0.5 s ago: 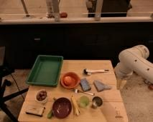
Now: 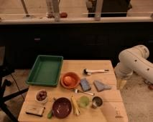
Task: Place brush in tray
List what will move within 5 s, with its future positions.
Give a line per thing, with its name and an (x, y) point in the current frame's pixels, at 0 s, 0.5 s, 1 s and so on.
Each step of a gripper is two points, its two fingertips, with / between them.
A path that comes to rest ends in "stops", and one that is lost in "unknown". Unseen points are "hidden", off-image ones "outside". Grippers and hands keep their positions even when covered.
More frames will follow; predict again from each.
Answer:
robot's right gripper: (118, 89)/(114, 71) (118, 89)/(114, 71) (118, 89)/(114, 71) (115, 89)/(110, 72) (112, 87)/(108, 71) (110, 86)/(105, 70) (108, 85)/(104, 69) (107, 84)/(103, 69) (106, 83)/(102, 69) (104, 82)/(100, 69) (101, 82)/(97, 69)

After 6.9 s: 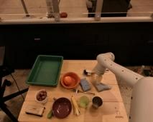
white dish brush with black bristles: (94, 71) (94, 72) (94, 72) (95, 72) (95, 72) (95, 72) (93, 72) (90, 71) (87, 71) (85, 71) (82, 70)
robot's right gripper: (97, 83)/(92, 72) (100, 81)/(96, 69) (104, 78)/(101, 66) (104, 77)/(101, 66) (103, 77)/(100, 66) (102, 78)/(99, 67) (102, 78)/(99, 69) (101, 76)/(100, 73) (102, 73)/(101, 72) (102, 71)/(102, 70) (101, 69)/(100, 68)

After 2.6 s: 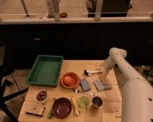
white dish brush with black bristles: (95, 72) (92, 72) (90, 71) (87, 71) (84, 71) (82, 70) (79, 70) (76, 70) (73, 69) (71, 69) (68, 69)
robot's right gripper: (102, 78)/(99, 67) (101, 78)/(99, 69) (101, 75)/(100, 74) (102, 72)/(102, 72) (102, 70)/(102, 70) (100, 69)/(100, 68) (96, 66)/(96, 65) (92, 65)/(92, 64) (88, 65)/(88, 64) (82, 65)/(82, 64) (77, 66)/(76, 65)

